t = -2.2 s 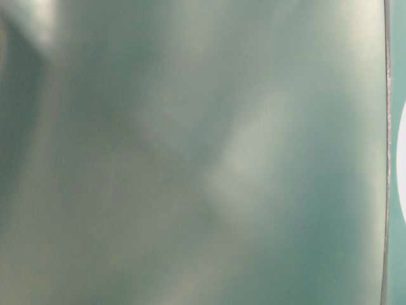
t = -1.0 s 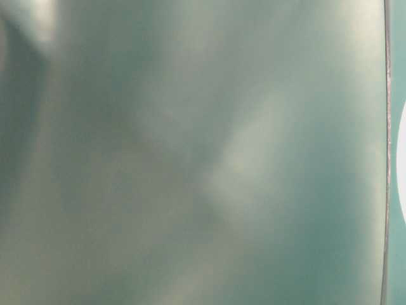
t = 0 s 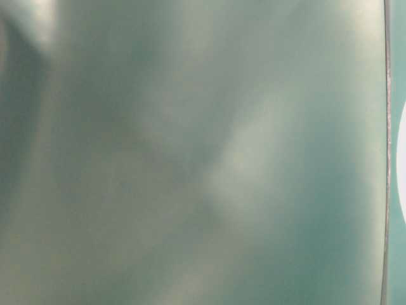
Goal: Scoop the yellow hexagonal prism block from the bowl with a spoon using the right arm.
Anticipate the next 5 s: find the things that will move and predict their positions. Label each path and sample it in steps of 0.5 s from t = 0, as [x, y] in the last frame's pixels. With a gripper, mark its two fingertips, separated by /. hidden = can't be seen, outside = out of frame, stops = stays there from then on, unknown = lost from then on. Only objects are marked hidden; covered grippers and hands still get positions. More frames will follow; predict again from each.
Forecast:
red plastic spoon: hidden hidden hidden hidden hidden hidden [403, 55] [397, 61] [390, 67] [394, 67] [403, 67]
black robot gripper: outside outside outside outside outside outside outside outside [376, 65]/[377, 61] [389, 65]/[390, 61] [405, 70]/[405, 65]

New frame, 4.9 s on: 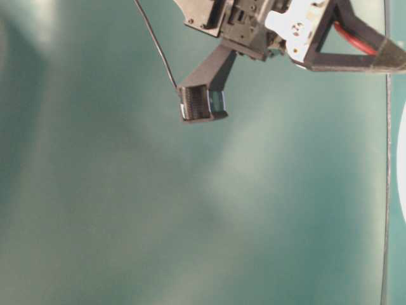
red plastic spoon: [403, 64] [404, 80] [405, 109] [404, 126] [403, 141] [400, 151] [384, 157] [298, 144] [240, 128] [238, 128] [239, 125]
yellow hexagonal prism block: hidden hidden hidden hidden hidden hidden hidden [296, 194] [238, 165] [235, 163] [236, 161]
black robot gripper: [405, 65]/[405, 60] [405, 88]/[405, 84] [405, 116]/[405, 111] [405, 130]/[405, 126] [403, 141]/[404, 137] [396, 148]/[398, 144] [378, 151]/[380, 147] [289, 128]/[293, 126] [234, 110]/[239, 108] [231, 109]/[236, 106] [232, 106]/[238, 103]

